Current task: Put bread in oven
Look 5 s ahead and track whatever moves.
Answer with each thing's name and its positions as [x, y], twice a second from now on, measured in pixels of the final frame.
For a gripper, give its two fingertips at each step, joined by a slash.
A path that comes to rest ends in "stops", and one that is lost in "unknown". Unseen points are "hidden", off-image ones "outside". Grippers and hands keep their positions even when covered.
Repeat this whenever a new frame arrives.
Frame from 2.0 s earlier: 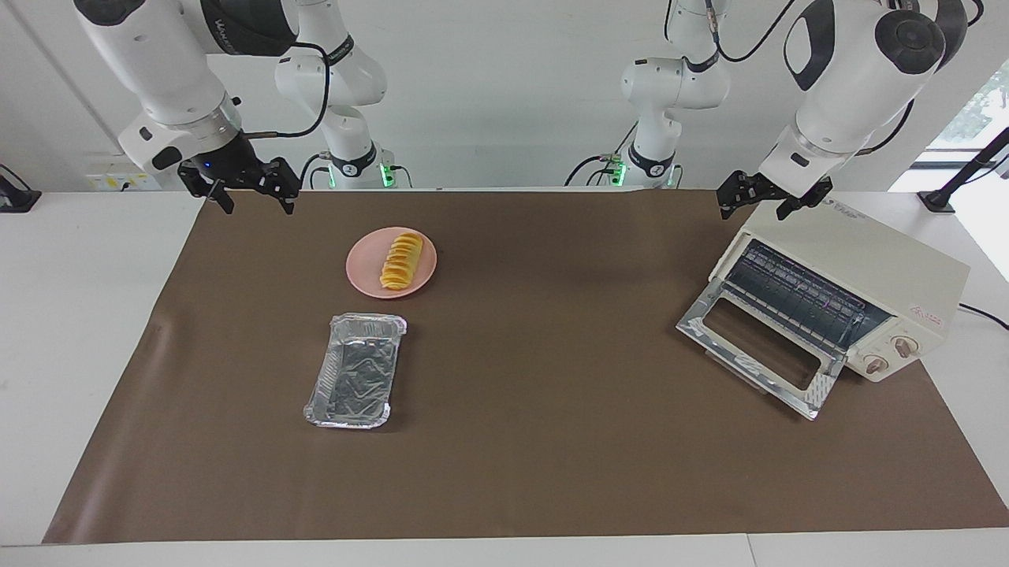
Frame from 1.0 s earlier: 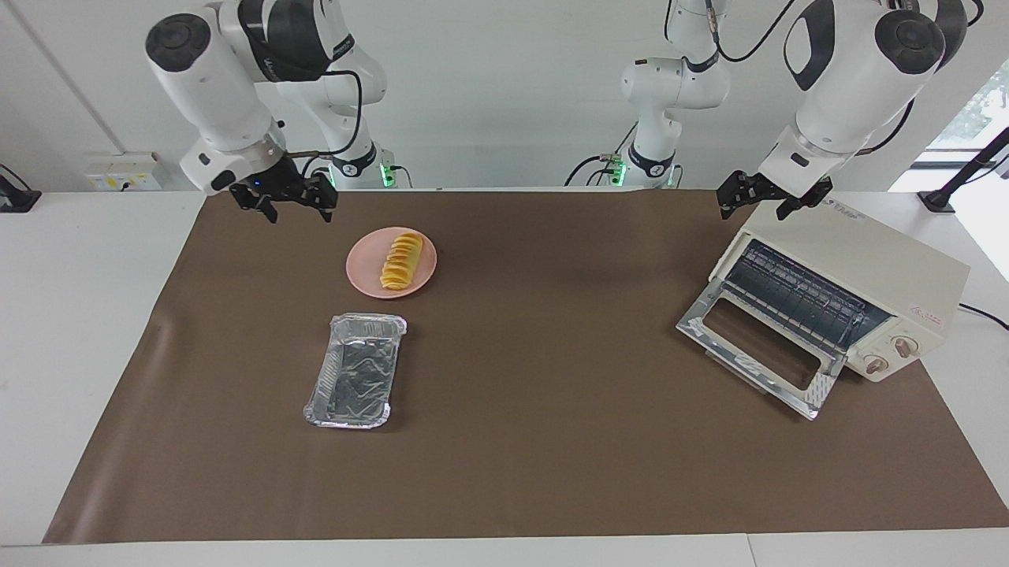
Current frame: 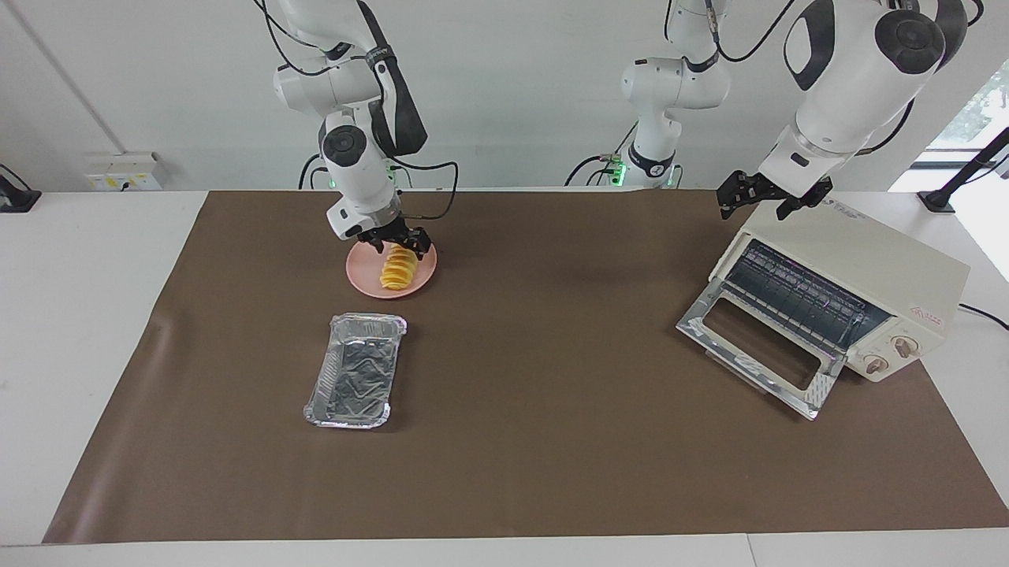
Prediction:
yellow ridged bread: [402, 261] [402, 261] [402, 254] [353, 270] [358, 330] [362, 350] [366, 369] [369, 373] [371, 372] [368, 374] [353, 387]
robot's right gripper: [381, 251]/[418, 257] [391, 256]/[415, 261] [401, 252]/[409, 254] [352, 263]/[358, 263] [355, 323]/[361, 323] [352, 354]/[357, 354] [364, 364]/[370, 364] [354, 364]/[382, 365] [317, 354]/[360, 357] [299, 354]/[339, 358] [322, 357]/[333, 358]

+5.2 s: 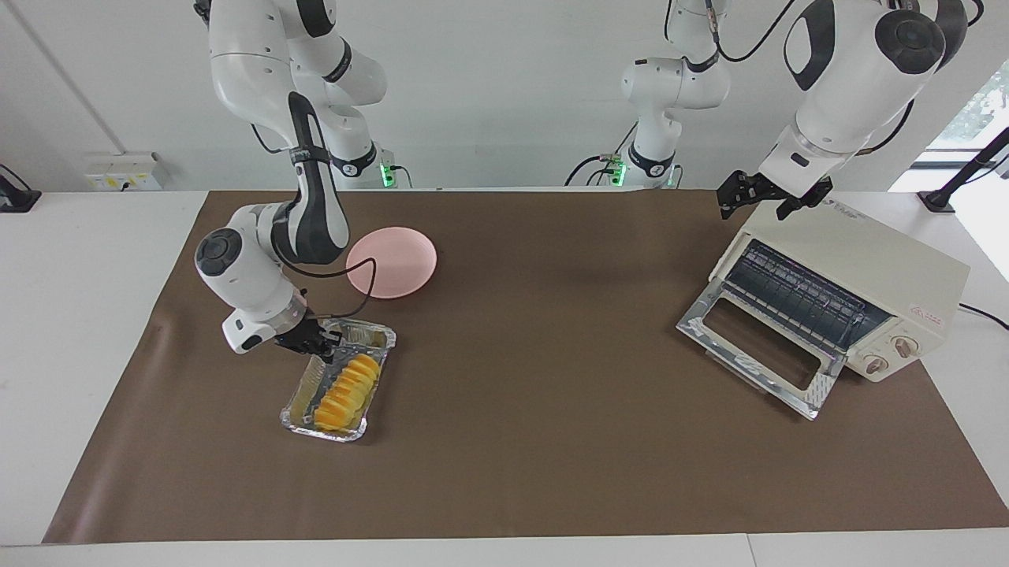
yellow ridged bread: [347, 392] [400, 391] [512, 360] [557, 358] stops
aluminium foil tray: [339, 380] [392, 377] [508, 345] [553, 345] stops
robot's left gripper: [728, 216]/[780, 216] [728, 216]/[780, 216] [728, 216]/[780, 216] [728, 216]/[780, 216] [728, 216]/[780, 216] [726, 222]/[779, 223] [694, 229]/[746, 230] [559, 301]/[608, 298] [500, 328]/[544, 324] [501, 334]/[532, 331] [514, 333]/[516, 332]
robot's right gripper: [327, 358]/[327, 358] [370, 360]/[371, 360] [497, 320]/[498, 320] [519, 333]/[520, 333] [514, 332]/[523, 330] [459, 320]/[503, 318] [371, 290]/[422, 291] [278, 234]/[332, 235] [242, 227]/[296, 230] [229, 235]/[282, 239] [220, 239]/[277, 240]

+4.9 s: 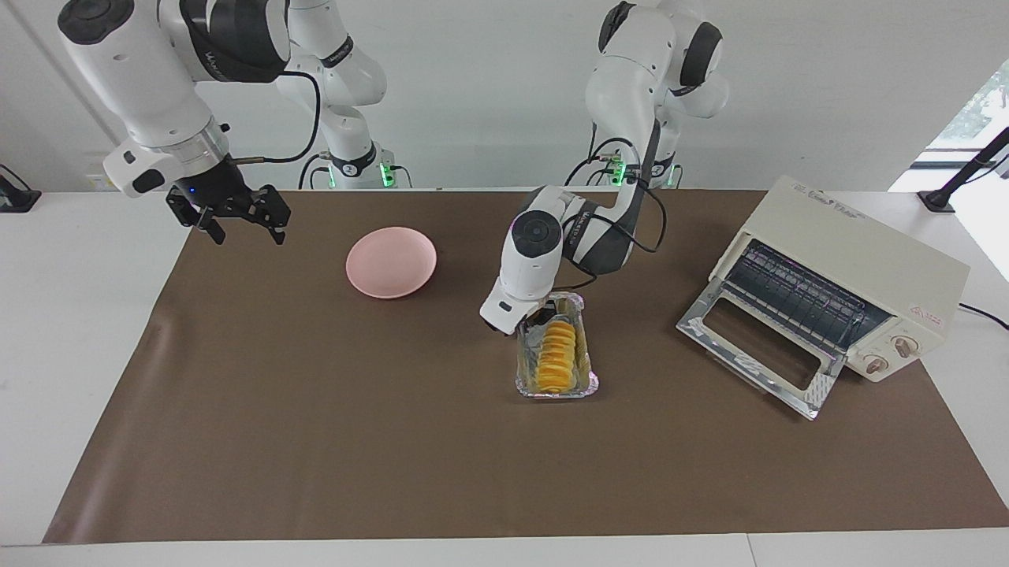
yellow ridged bread: [557, 358] [590, 352] [691, 350] [770, 341] [792, 325] [793, 308] [801, 299] [806, 297] stops
aluminium foil tray: [553, 345] [589, 343] [689, 344] [769, 336] [790, 325] [793, 313] [800, 300] [803, 297] stops
robot's left gripper: [509, 334]/[519, 332] [533, 329]/[534, 329] [638, 340]/[639, 339] [726, 343]/[726, 343] [754, 329]/[754, 328] [756, 315]/[756, 315] [763, 306]/[763, 306] [770, 303]/[771, 301] [775, 326]/[797, 297] [779, 308]/[824, 288] [767, 246]/[819, 245]

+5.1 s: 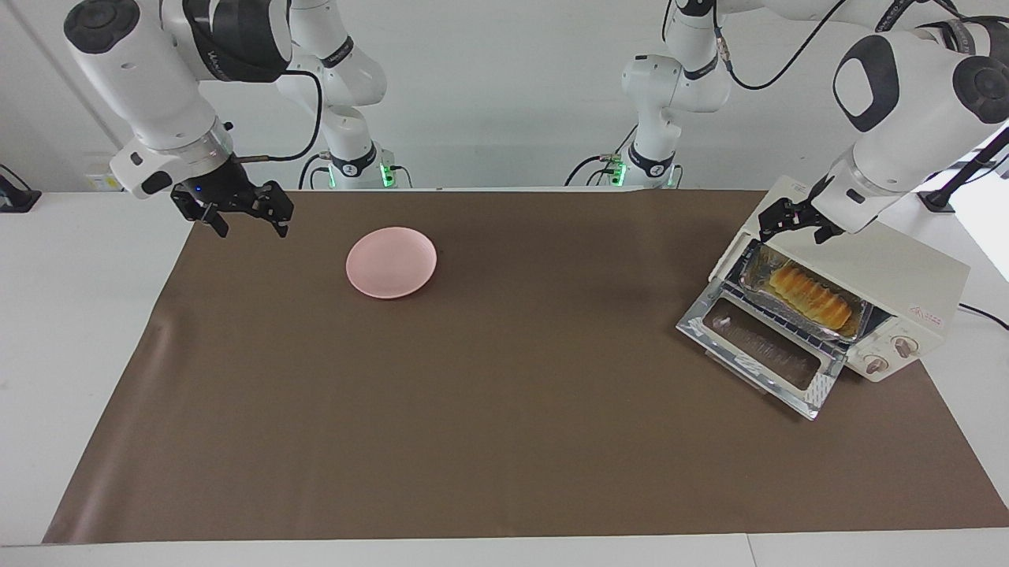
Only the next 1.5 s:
robot's left gripper: [766, 238]/[817, 239] [757, 233]/[808, 237] [755, 219]/[807, 225] [743, 205]/[794, 212]

